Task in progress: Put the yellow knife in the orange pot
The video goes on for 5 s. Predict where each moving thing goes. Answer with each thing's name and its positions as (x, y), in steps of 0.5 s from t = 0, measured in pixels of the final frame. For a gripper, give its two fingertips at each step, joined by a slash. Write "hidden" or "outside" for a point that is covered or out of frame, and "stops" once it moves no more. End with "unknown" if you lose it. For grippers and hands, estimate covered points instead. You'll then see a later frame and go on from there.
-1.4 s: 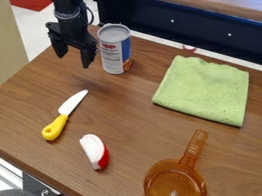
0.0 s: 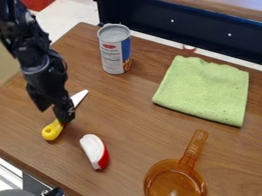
yellow-handled toy knife: (64, 115) (64, 115) (64, 115) (65, 110) (67, 101) (68, 92) (87, 99) (132, 129) (177, 159) (180, 181) (180, 184)
black robot gripper: (42, 110)/(64, 122) (43, 119)/(66, 131) (42, 124)/(66, 135) (44, 120)/(68, 129) (50, 112)/(71, 118) (55, 104)/(74, 107) (76, 111)/(94, 112) (121, 142)/(140, 141) (166, 173)/(187, 171) (170, 191)/(192, 193) (169, 194)/(198, 194)

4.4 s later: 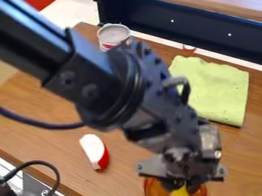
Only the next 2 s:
black robot gripper: (170, 190)/(191, 192) (170, 194)/(197, 194) (156, 189)/(202, 194) (143, 154)/(188, 157) (135, 134)/(179, 135)

